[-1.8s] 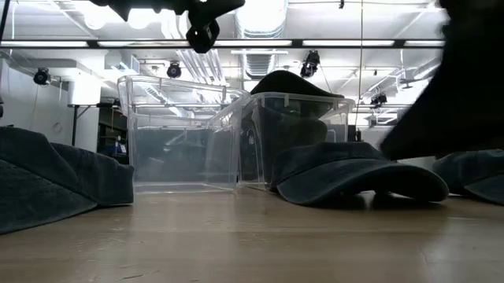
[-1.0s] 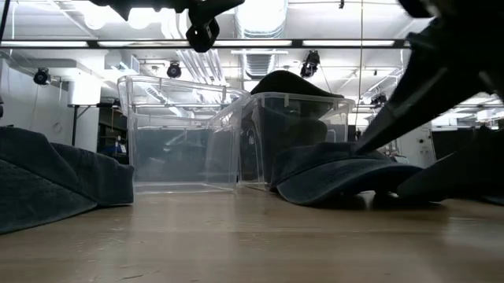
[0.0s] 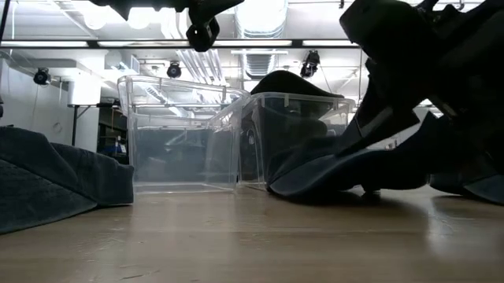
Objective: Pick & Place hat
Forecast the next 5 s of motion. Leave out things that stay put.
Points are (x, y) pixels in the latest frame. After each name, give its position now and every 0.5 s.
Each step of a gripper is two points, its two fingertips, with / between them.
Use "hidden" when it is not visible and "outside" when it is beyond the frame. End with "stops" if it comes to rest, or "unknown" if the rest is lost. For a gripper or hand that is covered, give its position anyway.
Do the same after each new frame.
dark blue baseball cap: (348, 169) (340, 164) (329, 147) (258, 17) (226, 22) (198, 48) (183, 67) (175, 69) (181, 95) (181, 104) (180, 110)
robot's right gripper: (336, 156)/(365, 174) (339, 152)/(357, 163) (358, 151)/(359, 151) outside (243, 1)/(244, 0) (228, 49)/(228, 49) (230, 74)/(230, 74) (232, 63)/(232, 63) (239, 71)/(238, 63) (245, 37)/(246, 14) outside

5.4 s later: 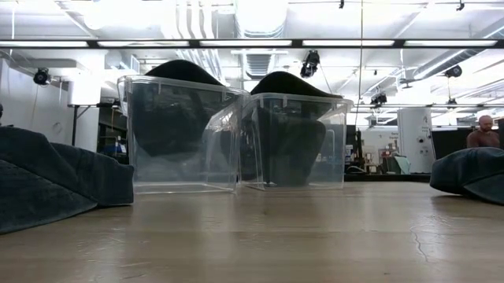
dark blue baseball cap: (180, 110) (180, 110) (180, 110) (192, 101) (192, 110) (193, 144) (194, 157) stops
dark blue baseball cap: (482, 176) (482, 176) (482, 176) (482, 176) (482, 176) (482, 176) (482, 176) (482, 176) (482, 176) (466, 170) (441, 159)
robot's right gripper: outside (178, 46)/(187, 49) (186, 82)/(193, 79) (203, 65)/(204, 65) (202, 91)/(203, 90) (170, 37)/(183, 34) outside outside outside outside outside

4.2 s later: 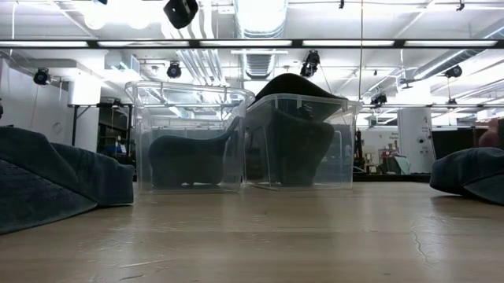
dark blue baseball cap: (482, 176) (456, 165) (430, 154) (383, 121) (269, 21) (242, 6) (241, 3) (233, 1) (217, 1) (210, 0) (199, 0)
robot's right gripper: outside outside outside (492, 12)/(492, 12) outside outside outside outside outside outside outside

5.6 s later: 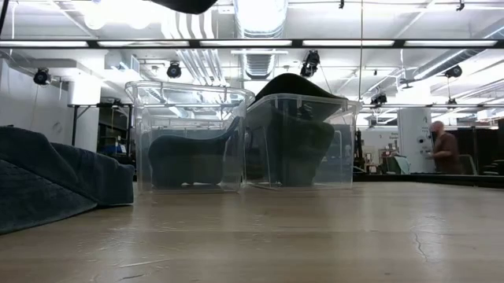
dark blue baseball cap: (186, 0) (185, 9) (202, 17) (209, 29) (207, 22) (208, 15) (223, 15) (217, 41) (202, 67) (194, 86) (191, 93)
robot's right gripper: outside outside outside outside outside outside outside (259, 9)/(259, 9) (227, 64)/(226, 63) (215, 72)/(215, 66) (230, 81)/(231, 64)

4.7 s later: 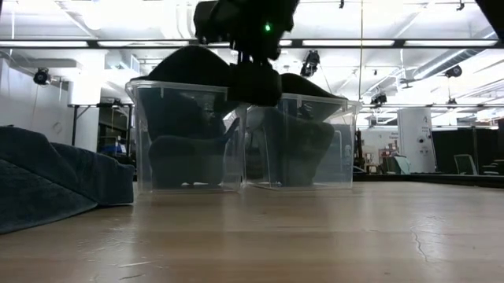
dark blue baseball cap: (191, 93) (191, 93) (191, 94) (191, 94) (197, 86) (192, 94) (187, 100) (187, 100) (187, 100) (196, 92) (209, 76)
robot's right gripper: (238, 93)/(239, 79) (227, 42)/(230, 26) (195, 17)/(203, 13) (201, 60)/(207, 54) (216, 53)/(216, 53) (208, 63)/(208, 62) (187, 79)/(195, 75) (170, 40)/(184, 35) (187, 75)/(196, 70) (206, 71)/(206, 71) (221, 49)/(221, 49)

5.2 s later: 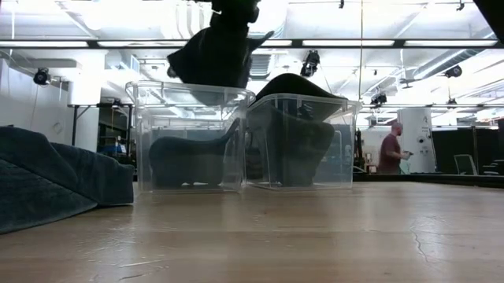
dark blue baseball cap: (214, 67) (202, 82) (190, 98) (186, 103) stops
dark blue baseball cap: (43, 178) (43, 178) (43, 178) (43, 178) (43, 178) (43, 178) (43, 178) (45, 177) (49, 175) (53, 174) (54, 174)
robot's right gripper: (225, 41)/(226, 41) (199, 78)/(199, 77) (191, 101)/(193, 99) (191, 69)/(204, 57) (172, 16)/(189, 13) (48, 34)/(101, 31) outside outside outside outside outside

